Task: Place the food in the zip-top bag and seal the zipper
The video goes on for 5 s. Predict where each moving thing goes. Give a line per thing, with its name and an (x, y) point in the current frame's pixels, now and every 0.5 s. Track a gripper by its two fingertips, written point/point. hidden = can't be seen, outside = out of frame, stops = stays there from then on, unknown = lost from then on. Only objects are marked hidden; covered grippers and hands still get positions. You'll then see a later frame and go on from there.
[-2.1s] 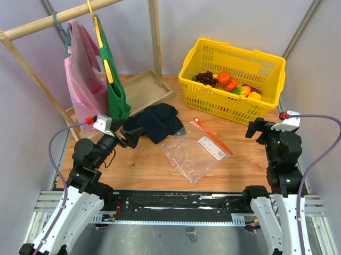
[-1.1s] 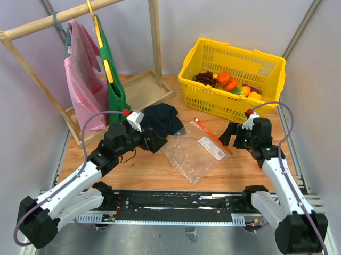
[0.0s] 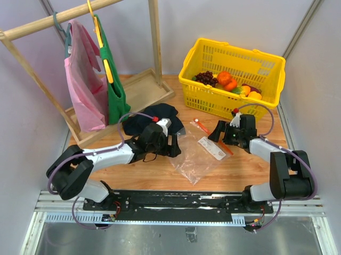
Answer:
clear zip-top bag with orange zipper: (196, 151) (194, 154) (192, 156) (192, 155) (198, 142) (208, 126) (199, 122) (183, 127) (180, 128) (177, 129) (176, 129)
robot's left gripper: (168, 149)/(181, 152) (166, 151)/(179, 153) (165, 151)/(178, 154) (164, 150)/(177, 153) (157, 135)/(174, 136) (151, 130)/(169, 129) (151, 126)/(168, 120) (163, 134)/(176, 125) (167, 135)/(176, 126) (171, 134)/(176, 127) (173, 131)/(173, 130)
robot's right gripper: (209, 138)/(222, 140) (208, 144)/(216, 145) (206, 143)/(210, 144) (207, 145)/(207, 145) (210, 131)/(210, 131) (210, 118)/(210, 118) (200, 123)/(200, 123) (185, 132)/(185, 132) (179, 133)/(180, 133) (177, 134)/(177, 134) (174, 137)/(176, 136)

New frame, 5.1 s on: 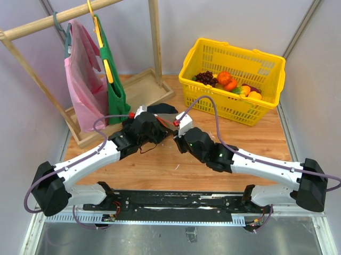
clear zip-top bag with orange zipper: (176, 129) (176, 128) (175, 125) (177, 125) (176, 122) (176, 119) (175, 116) (175, 121) (179, 120) (179, 117) (177, 114)
robot's left gripper: (172, 131)/(172, 131) (172, 125)/(172, 125) (172, 123)/(172, 123) (173, 126)/(173, 126) (172, 127)/(175, 126) (175, 129)/(179, 127) (168, 119)/(168, 119) (163, 126)/(163, 126) (165, 125)/(165, 125) (170, 120)/(170, 120) (169, 110)/(169, 110)
robot's right gripper: (174, 137)/(176, 135) (179, 129)/(187, 124) (177, 133)/(186, 126) (188, 130)/(197, 125) (191, 127)/(191, 126) (187, 125)/(188, 125) (193, 120)/(193, 120) (190, 124)/(192, 123) (202, 122)/(202, 122) (196, 120)/(204, 118) (218, 91)/(231, 89)

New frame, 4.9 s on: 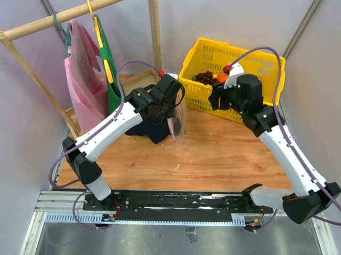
clear zip-top bag with orange zipper: (177, 116) (175, 109) (171, 107) (172, 114) (177, 121) (182, 124) (182, 125) (181, 125) (179, 124) (179, 122) (180, 121)
green cabbage: hidden hidden hidden hidden hidden hidden hidden hidden hidden (256, 103) (238, 97)
yellow bell pepper: hidden (255, 97) (256, 101) (259, 118) (259, 118) (259, 118) hidden hidden hidden (259, 118) (259, 118)
yellow plastic basket of produce: (232, 81) (232, 81) (233, 84) (238, 96) stops
robot's left gripper: (170, 113)/(170, 113) (167, 105)/(167, 105) (161, 101)/(161, 101) (165, 110)/(165, 110) (174, 119)/(174, 119) (181, 122)/(181, 122) (182, 122)/(182, 122) (181, 121)/(181, 121) (179, 121)/(179, 121) (178, 118)/(178, 118) (179, 116)/(179, 116)
robot's right gripper: (210, 98)/(221, 95) (235, 89)/(249, 89) (240, 97)/(255, 98) (239, 111)/(254, 113) (238, 109)/(256, 110) (236, 122)/(254, 123) (237, 129)/(255, 129) (240, 133)/(255, 133) (242, 121)/(257, 121) (249, 100)/(265, 102) (233, 94)/(246, 98)

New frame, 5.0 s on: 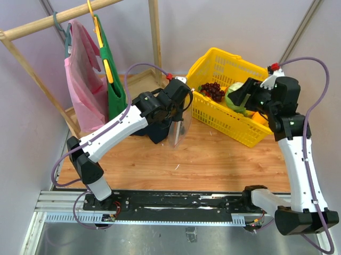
clear zip-top bag with orange zipper: (180, 121) (181, 121) (182, 123) (185, 126) (188, 125) (186, 125) (187, 128) stops
green cabbage: (237, 96) (205, 98) (196, 104) (197, 114) (199, 116) (195, 116) (196, 120) stops
robot's right gripper: (230, 95)/(243, 98) (200, 97)/(210, 99) (190, 103)/(199, 105) (193, 114)/(204, 117) (192, 116)/(202, 116) (189, 117)/(197, 116) (192, 121)/(202, 120) (190, 122)/(200, 120) (188, 125)/(202, 120) (190, 125)/(205, 120) (187, 124)/(201, 120)

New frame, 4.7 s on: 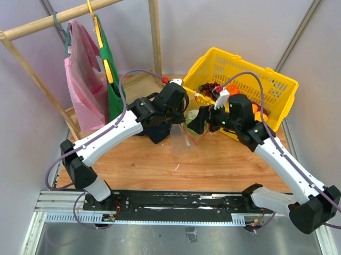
green cabbage: (195, 123) (194, 122) (193, 128) (192, 126) (191, 125) (184, 131) (179, 139) (181, 141) (182, 141) (187, 140) (187, 142)
robot's left gripper: (184, 118)/(184, 118) (183, 118)/(183, 118) (184, 118)/(184, 118) (184, 119)/(184, 119) (182, 121)/(182, 121) (183, 121)/(183, 121) (183, 121)/(183, 121) (183, 121)/(183, 121) (179, 122)/(179, 122) (173, 123)/(179, 123) (173, 120)/(173, 120)
robot's right gripper: (188, 125)/(202, 120) (187, 124)/(202, 119) (183, 131)/(198, 126) (183, 128)/(198, 122) (186, 126)/(201, 120) (186, 125)/(201, 119) (185, 124)/(200, 118) (196, 124)/(210, 120) (202, 117)/(203, 117) (195, 118)/(196, 118) (195, 118)/(195, 118)

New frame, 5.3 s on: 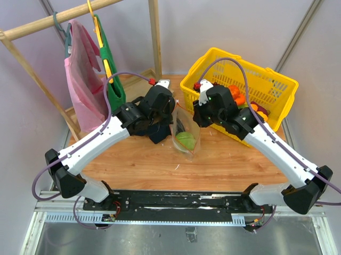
clear zip-top bag with orange zipper: (185, 130) (183, 129) (179, 131) (176, 132) (176, 133) (176, 133) (177, 133) (177, 133) (174, 132) (175, 132) (177, 132)
green cabbage: (185, 141) (181, 140) (177, 139) stops
yellow bell pepper: (260, 118) hidden (260, 118) (260, 118) (259, 119) (258, 120) (257, 118) (257, 115) (258, 106) (247, 101) (215, 105)
robot's right gripper: (194, 118)/(197, 117) (210, 104)/(224, 98) (242, 103)/(262, 102) (249, 115)/(267, 116) (250, 118)/(266, 120) (249, 121)/(263, 122) (246, 121)/(260, 123) (250, 115)/(265, 117) (249, 102)/(266, 104) (238, 96)/(256, 97) (202, 111)/(216, 107)

